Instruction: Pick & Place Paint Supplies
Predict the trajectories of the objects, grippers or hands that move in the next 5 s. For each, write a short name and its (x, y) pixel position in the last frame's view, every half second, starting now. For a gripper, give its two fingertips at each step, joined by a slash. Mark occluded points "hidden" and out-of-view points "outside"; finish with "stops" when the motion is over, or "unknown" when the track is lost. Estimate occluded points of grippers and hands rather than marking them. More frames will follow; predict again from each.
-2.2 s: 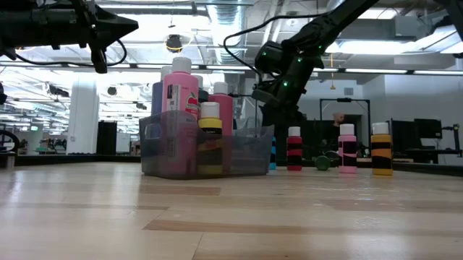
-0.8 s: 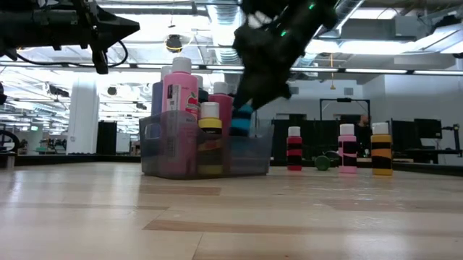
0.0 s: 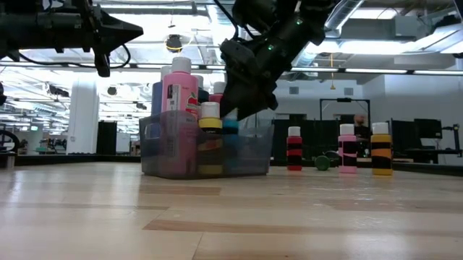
robot's left gripper: (143, 31)/(143, 31) (143, 30)/(143, 29) outside outside outside outside (117, 26)/(116, 26) (116, 31)/(116, 30) (115, 55)/(115, 54) (124, 68)/(124, 68) (125, 68)/(125, 68)
robot's right gripper: (217, 115)/(226, 122) (220, 96)/(228, 104) (234, 94)/(241, 101) (236, 119)/(241, 122) (227, 115)/(232, 119) (228, 114)/(233, 117) (231, 102)/(236, 106) (247, 79)/(250, 85) (264, 71)/(267, 75) (283, 101)/(286, 102) (291, 112)/(301, 111)

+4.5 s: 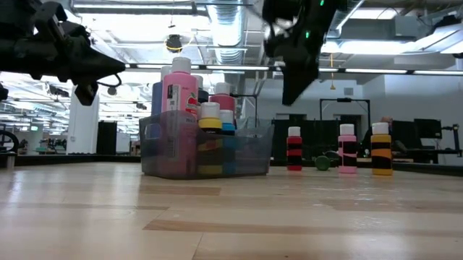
small red paint bottle with black tape: (294, 149) (294, 149) (294, 149) (295, 149) (284, 124) (260, 91) (251, 123) (245, 142) (242, 144) stops
robot's left gripper: (124, 68)/(124, 68) (125, 68)/(125, 68) (125, 67)/(125, 67) (125, 65)/(125, 65) (125, 65)/(125, 64) (126, 64)/(125, 64) (126, 63)/(126, 63) (126, 62)/(126, 62) stops
robot's right gripper: (283, 101)/(286, 102) (291, 112)/(301, 111) (289, 129)/(299, 128) (291, 141)/(299, 139) (285, 122)/(290, 122) (258, 69)/(263, 74) (252, 105)/(257, 107) (244, 127)/(249, 127) (232, 122)/(241, 123) (246, 91)/(255, 94) (297, 115)/(309, 117)

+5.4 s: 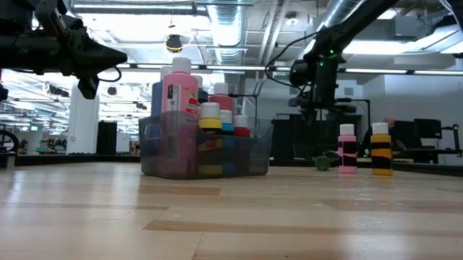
small green paint bottle: (324, 163) (324, 163) (324, 163) (324, 163) (304, 125) (283, 87) (268, 62) (262, 59) (262, 70) (264, 89) (260, 97)
robot's right gripper: (312, 134)/(326, 135) (310, 144)/(326, 147) (313, 155)/(330, 158) (314, 163)/(331, 166) (319, 170)/(329, 171) (286, 134)/(294, 137) (256, 8)/(259, 15) (262, 3)/(263, 13) (240, 46)/(243, 52) (260, 65)/(261, 71) (252, 66)/(254, 71)

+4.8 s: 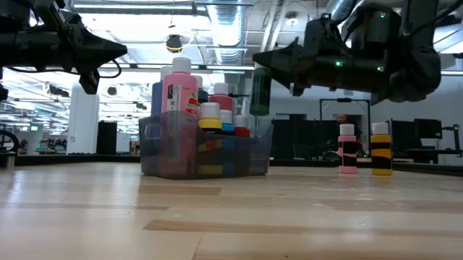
small green paint bottle: (261, 87) (258, 112) (255, 138) (255, 143) stops
small pink paint bottle with black tape: (347, 149) (347, 149) (347, 149) (347, 149) (347, 149) (347, 149) (347, 149) (347, 149) (336, 136) (284, 67) (257, 65)
robot's right gripper: (253, 59)/(255, 65) (246, 89)/(249, 92) (239, 101)/(242, 104) (256, 57)/(266, 63) (316, 87)/(330, 89) (326, 117)/(339, 118) (336, 131)/(349, 130) (341, 136)/(352, 135) (341, 134)/(347, 134) (288, 46)/(293, 53) (255, 45)/(259, 52)

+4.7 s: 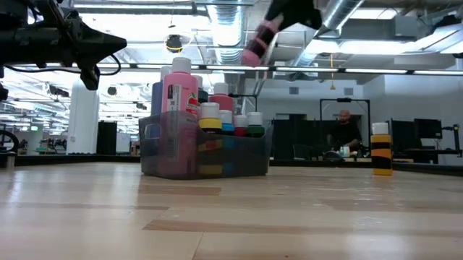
small pink paint bottle with black tape: (263, 40) (253, 81) (244, 115) (239, 123) (236, 134) (235, 137) (234, 141) stops
small orange paint bottle with black tape: (381, 149) (381, 149) (381, 149) (381, 149) (381, 149) (381, 149) (381, 149) (381, 149) (381, 149) (381, 149) (368, 139)
robot's right gripper: (271, 21)/(275, 30) (252, 64)/(255, 69) (246, 92)/(249, 95) (239, 92)/(243, 94) (236, 109)/(240, 110) (231, 108)/(236, 109) (290, 81)/(297, 83) (357, 98)/(365, 97) (372, 122)/(381, 121) (375, 131)/(382, 130) (374, 128)/(378, 127)

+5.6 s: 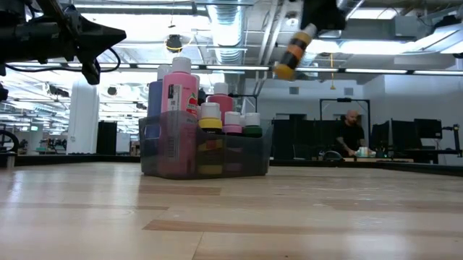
small orange paint bottle with black tape: (295, 51) (258, 82) (241, 99) (230, 115) (227, 128) (223, 139) stops
robot's right gripper: (305, 31)/(309, 39) (264, 56)/(267, 62) (242, 87)/(245, 90) (235, 94)/(239, 96) (228, 100)/(232, 103) (223, 110)/(229, 114) (281, 51)/(284, 60) outside outside outside outside

